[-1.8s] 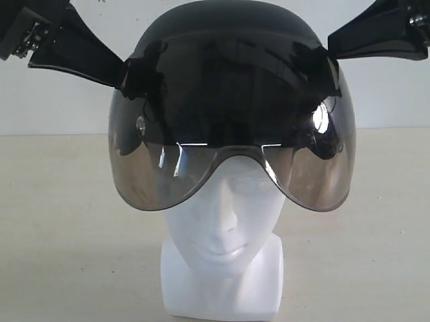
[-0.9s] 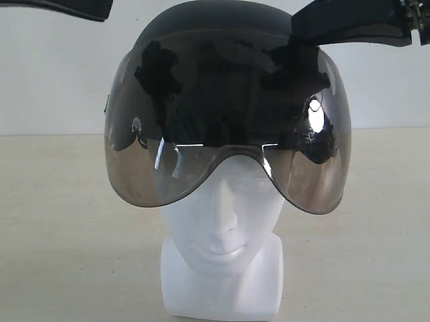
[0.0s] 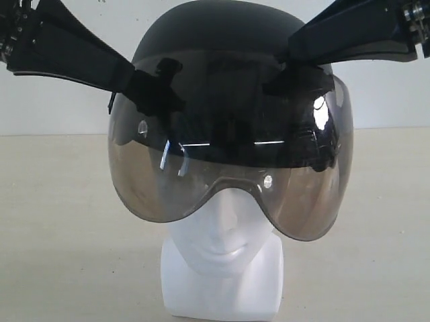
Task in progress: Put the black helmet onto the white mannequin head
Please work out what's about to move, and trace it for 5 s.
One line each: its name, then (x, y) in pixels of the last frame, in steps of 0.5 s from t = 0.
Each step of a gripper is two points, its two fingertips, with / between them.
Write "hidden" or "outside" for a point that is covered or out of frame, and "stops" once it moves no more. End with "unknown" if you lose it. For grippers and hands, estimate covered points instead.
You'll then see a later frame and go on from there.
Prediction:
black helmet with tinted visor: (231, 118) (231, 129) (231, 133) (216, 138) (216, 137) (220, 138) (224, 137) (227, 135) (229, 133) (227, 135) (223, 130)
left gripper: (130, 78)/(127, 82) (127, 101)/(124, 105) (123, 154)/(120, 157) (132, 50)/(130, 56) (157, 30)/(154, 36) (141, 54)/(138, 58) (137, 67)/(134, 71) (133, 80)/(130, 84) (127, 109)/(124, 112) (117, 169)/(115, 172) (113, 120)/(111, 123)
right gripper: (290, 49)/(294, 56) (288, 73)/(292, 80) (288, 98)/(292, 103) (286, 120)/(290, 125) (286, 121)/(290, 127) (290, 122)/(294, 127) (289, 121)/(293, 127) (292, 133)/(296, 138) (297, 148)/(301, 152) (296, 151)/(300, 155) (302, 155)/(306, 158)

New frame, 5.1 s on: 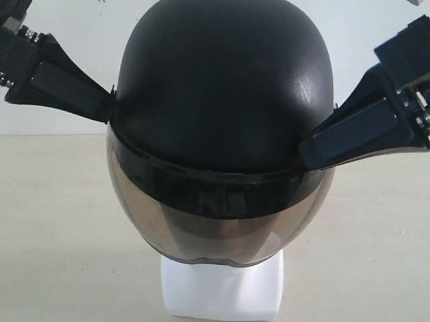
left gripper: (112, 111)/(110, 113) (111, 100)/(108, 103) (108, 92)/(106, 95) (65, 52)/(62, 55) (27, 84)/(25, 87) outside outside outside outside outside outside
right gripper: (303, 156)/(307, 159) (304, 152)/(308, 156) (307, 106)/(311, 110) (341, 67)/(345, 71) (411, 70)/(414, 74) outside outside outside outside outside outside

